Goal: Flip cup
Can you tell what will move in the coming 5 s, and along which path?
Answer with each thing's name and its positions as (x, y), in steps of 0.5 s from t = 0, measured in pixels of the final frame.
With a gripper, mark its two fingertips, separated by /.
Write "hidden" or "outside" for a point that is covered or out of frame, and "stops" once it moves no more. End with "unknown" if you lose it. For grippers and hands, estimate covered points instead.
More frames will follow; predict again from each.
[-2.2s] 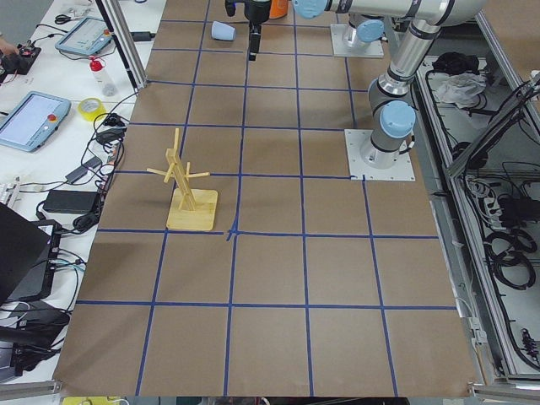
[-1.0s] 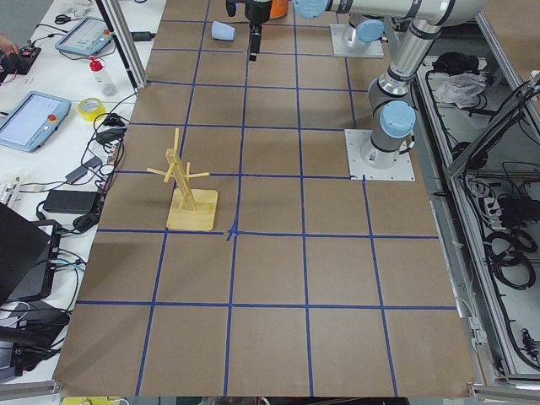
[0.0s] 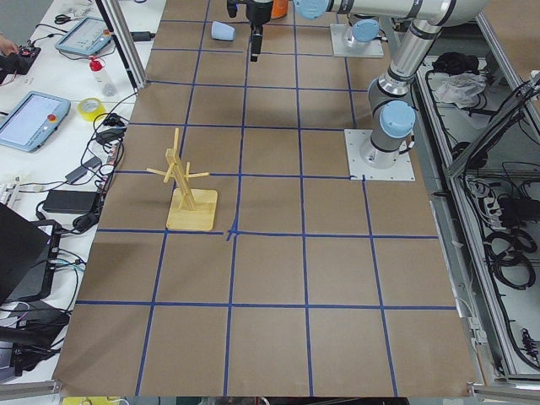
light blue cup: (223, 31) (223, 31) (223, 31) (223, 31) (222, 31) (217, 28) (212, 29) (207, 44) (209, 58) (218, 71) (226, 83)
robot's right gripper: (245, 2)/outside (231, 16)/(237, 5) (226, 28)/(232, 17) (224, 36)/(230, 24) (222, 40)/(229, 29) (219, 39)/(225, 30) (211, 37)/(215, 27) (213, 54)/(209, 43) (219, 70)/(206, 60) (229, 82)/(213, 76) (237, 93)/(221, 88)

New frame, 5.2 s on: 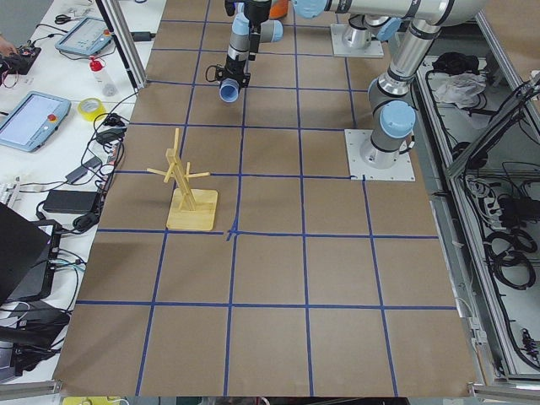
robot's left gripper: (251, 61)/(251, 44) (252, 61)/(251, 44) (252, 61)/(251, 44) (251, 61)/(251, 44) (248, 65)/(248, 47) (234, 79)/(235, 60) (226, 97)/(226, 77) (229, 101)/(229, 81) (232, 102)/(230, 82) (233, 88)/(230, 77) (227, 75)/(227, 74)
robot's right gripper: (238, 94)/(223, 90) (242, 100)/(226, 96) (243, 101)/(225, 97) (236, 87)/(216, 79) (223, 42)/(211, 29) (218, 11)/(218, 1) (220, 2)/outside (226, 2)/outside outside outside outside

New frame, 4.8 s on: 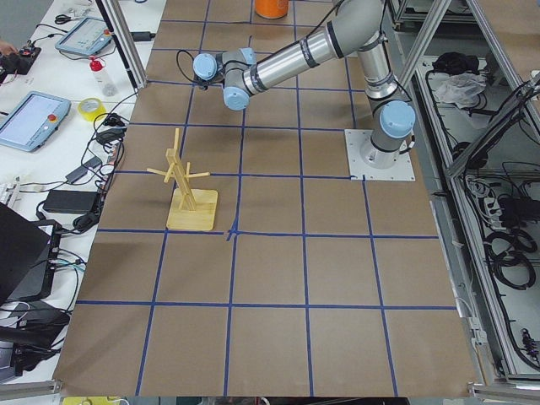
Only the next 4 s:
light blue cup: hidden hidden (197, 108) (198, 116) (199, 127) (200, 134) stops
robot's left gripper: (230, 78)/(229, 77) (217, 76)/(217, 75) (201, 93)/(201, 92) (201, 115)/(201, 114) (203, 121)/(204, 121) (204, 125)/(206, 117) (203, 98)/(209, 83) (225, 63)/(232, 47) (246, 56)/(250, 40)

